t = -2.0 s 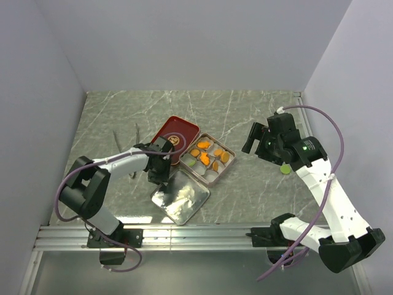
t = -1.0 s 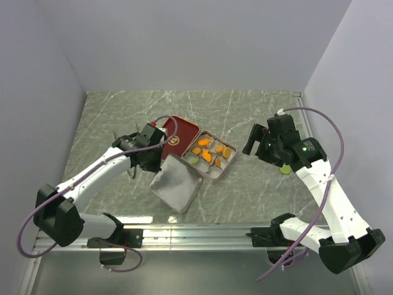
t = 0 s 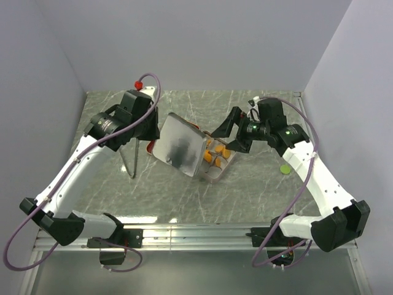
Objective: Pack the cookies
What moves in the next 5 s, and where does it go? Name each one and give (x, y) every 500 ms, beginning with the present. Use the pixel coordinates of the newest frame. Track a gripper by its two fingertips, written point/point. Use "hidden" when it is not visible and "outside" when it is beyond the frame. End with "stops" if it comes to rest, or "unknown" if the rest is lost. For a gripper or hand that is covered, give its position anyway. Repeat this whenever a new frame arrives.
pink bunny tin lid: (179, 144) (175, 128) (171, 111) (172, 108) (174, 105) (174, 103) (175, 103) (176, 105) (176, 111) (190, 115) (196, 113)
robot's left gripper: (159, 134)/(159, 134) (151, 113)/(151, 113) (142, 106)/(142, 106) (143, 103)/(143, 103) (142, 101)/(142, 101) (140, 97)/(140, 97) (143, 97)/(143, 97) (142, 97)/(142, 97) (149, 94)/(149, 94) (171, 102)/(171, 102) (176, 97)/(176, 97)
robot's right gripper: (212, 135)/(226, 146) (218, 121)/(224, 142) (208, 120)/(215, 143) (187, 119)/(195, 143) (184, 107)/(190, 133) (183, 105)/(187, 129) (183, 107)/(185, 129) (184, 116)/(187, 138) (186, 120)/(189, 140) (197, 123)/(202, 146) (204, 128)/(212, 151)

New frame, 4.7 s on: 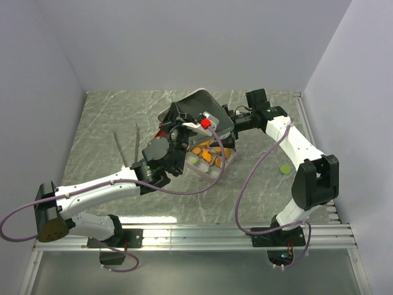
pink bunny tin lid: (196, 116) (196, 109) (195, 105) (203, 99) (248, 78) (271, 117) (266, 141) (264, 142) (262, 143) (254, 142) (241, 138)
pink tin of cookies: (209, 156) (209, 156) (209, 156) (209, 156) (209, 156) (209, 156) (209, 156) (209, 156) (206, 154) (194, 158) (193, 160)
red tray: (173, 141) (173, 141) (173, 141) (173, 141) (173, 141) (173, 141) (173, 141) (173, 141) (171, 140) (161, 137) (159, 136)
robot's left gripper: (176, 103)/(176, 103) (175, 96)/(175, 96) (167, 97)/(167, 97) (167, 104)/(184, 115) (175, 111)/(192, 129) (188, 143)/(196, 149) (191, 145)/(199, 150) (187, 143)/(194, 146) (187, 148)/(187, 148) (173, 159)/(173, 159) (167, 169)/(181, 167)
robot's right gripper: (203, 122)/(209, 145) (203, 121)/(209, 145) (204, 107)/(204, 113) (208, 96)/(207, 98) (263, 67)/(263, 69) (281, 115)/(282, 117) (276, 132)/(277, 134) (274, 133)/(275, 135) (273, 135)/(274, 137) (263, 133)/(264, 135) (251, 128)/(252, 129)

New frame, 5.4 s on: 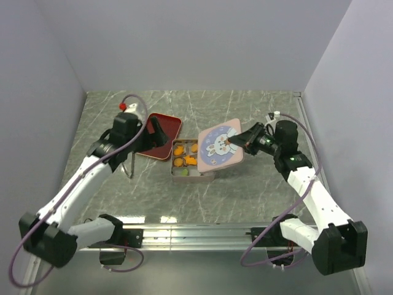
pink bunny tin lid: (220, 146) (199, 146) (185, 148) (185, 150) (189, 153) (191, 153) (197, 154) (202, 155) (206, 157) stops
pink tin of cookies: (193, 160) (193, 160) (193, 160) (194, 160) (194, 160) (195, 160) (199, 160) (202, 159) (208, 159) stops
robot's left gripper: (149, 144)/(168, 139) (158, 162)/(172, 158) (159, 161)/(172, 156) (165, 158)/(176, 155) (170, 162)/(179, 159) (171, 161)/(180, 158) (177, 157)/(186, 155) (180, 155)/(189, 154) (183, 154)/(191, 153) (182, 157)/(191, 156) (181, 157)/(190, 155)
robot's right gripper: (229, 139)/(229, 140) (201, 142)/(201, 143) (192, 144)/(193, 145) (193, 144)/(193, 145) (195, 147)/(196, 148) (198, 146)/(199, 147) (199, 156)/(207, 162) (205, 151)/(220, 159) (220, 154)/(237, 162) (239, 160)/(244, 162) (238, 175)/(240, 176)

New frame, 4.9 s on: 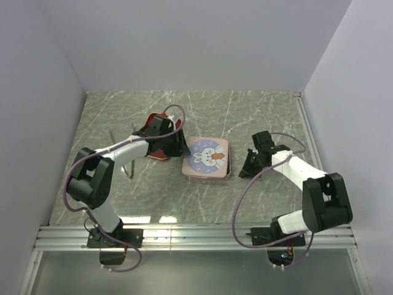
robot's left gripper: (181, 156)/(190, 154) (182, 161)/(192, 159) (184, 156)/(194, 154) (181, 162)/(191, 160) (176, 163)/(186, 161) (175, 164)/(184, 163) (175, 165)/(183, 164) (176, 167)/(182, 167) (171, 168)/(180, 167) (159, 152)/(174, 150) (135, 140)/(156, 137)
robot's right gripper: (239, 176)/(241, 176) (231, 171)/(232, 172) (226, 173)/(227, 173) (225, 173)/(225, 173) (224, 175)/(224, 175) (234, 172)/(234, 172) (207, 143)/(207, 143) (201, 164)/(201, 164) (201, 162)/(201, 162) (204, 143)/(204, 143) (224, 139)/(229, 140)

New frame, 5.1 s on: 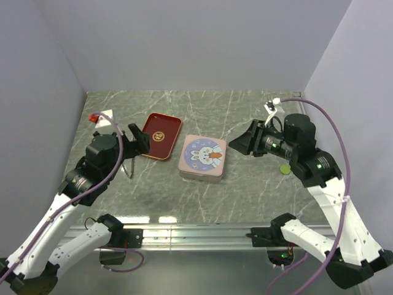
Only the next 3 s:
robot's left gripper: (127, 139)/(149, 135) (119, 144)/(141, 138) (112, 161)/(133, 154) (108, 161)/(128, 153) (110, 143)/(130, 138) (108, 143)/(128, 139) unknown
robot's right gripper: (229, 142)/(236, 143) (250, 146)/(267, 146) (258, 146)/(277, 153) (259, 152)/(280, 156) (265, 141)/(284, 146) (259, 138)/(278, 140) unknown

